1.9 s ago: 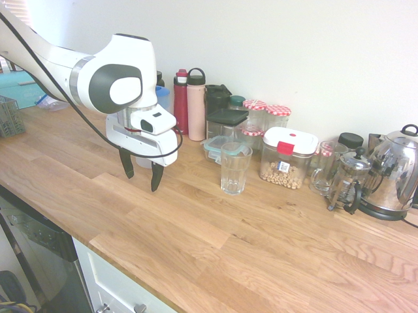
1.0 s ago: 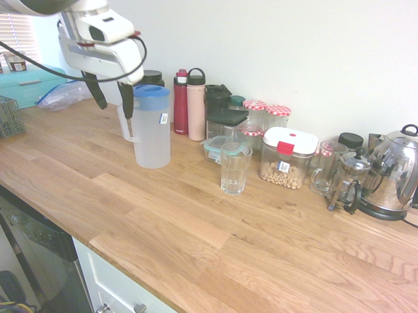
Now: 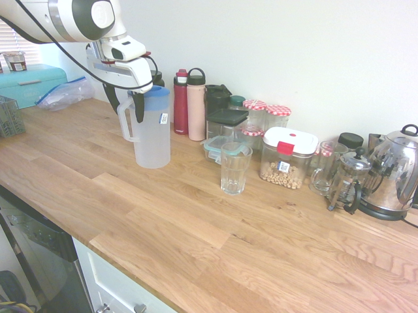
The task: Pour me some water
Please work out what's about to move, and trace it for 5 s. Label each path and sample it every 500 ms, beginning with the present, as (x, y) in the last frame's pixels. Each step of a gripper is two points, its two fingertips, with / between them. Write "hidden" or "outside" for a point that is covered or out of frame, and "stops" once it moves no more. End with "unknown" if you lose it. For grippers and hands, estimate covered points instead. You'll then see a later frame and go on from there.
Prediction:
translucent pitcher with blue lid: (149, 127) (150, 126) (150, 126) (151, 124) (153, 121) (153, 96) (184, 85) (230, 96) (266, 115) (292, 134) (281, 158)
gripper: (141, 117)/(122, 111) (144, 121)/(128, 116) (139, 121)/(132, 118) (137, 119)/(134, 118) (138, 112)/(136, 111) (136, 86)/(132, 86) (178, 75)/(173, 74) (237, 89)/(232, 89) (285, 107)/(280, 107) (304, 123)/(299, 123) (293, 146)/(289, 146)

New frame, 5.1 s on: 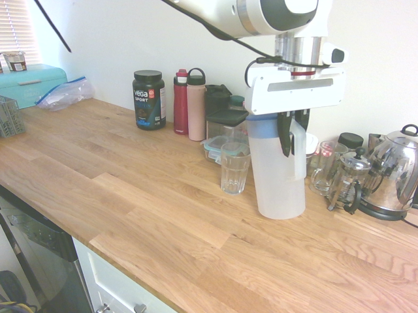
translucent pitcher with blue lid: (278, 164) (268, 172) (268, 175) (276, 177) (283, 172) (283, 168) (280, 166) (280, 165) (270, 141) (217, 92) (161, 71)
gripper: (290, 148)/(285, 149) (273, 154)/(269, 156) (273, 151)/(268, 153) (281, 152)/(277, 153) (285, 140)/(281, 142) (281, 134)/(277, 136) (274, 128)/(271, 130) (277, 131)/(274, 133) (277, 125)/(274, 128) (236, 58)/(231, 59) (144, 46)/(139, 46)

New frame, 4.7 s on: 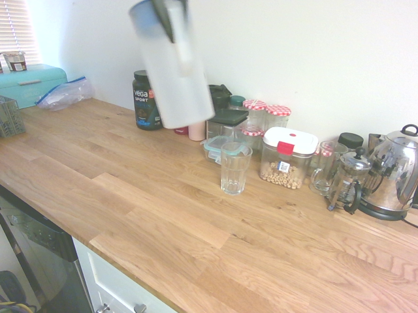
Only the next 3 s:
translucent pitcher with blue lid: (173, 61) (151, 80) (154, 111) (155, 122) (148, 124) (148, 126) (152, 126)
gripper: (178, 38)/(172, 39) (148, 70)/(144, 69) (142, 107)/(139, 106) (138, 119)/(135, 118) (130, 118)/(127, 117) (133, 120)/(130, 119) (141, 119)/(138, 118)

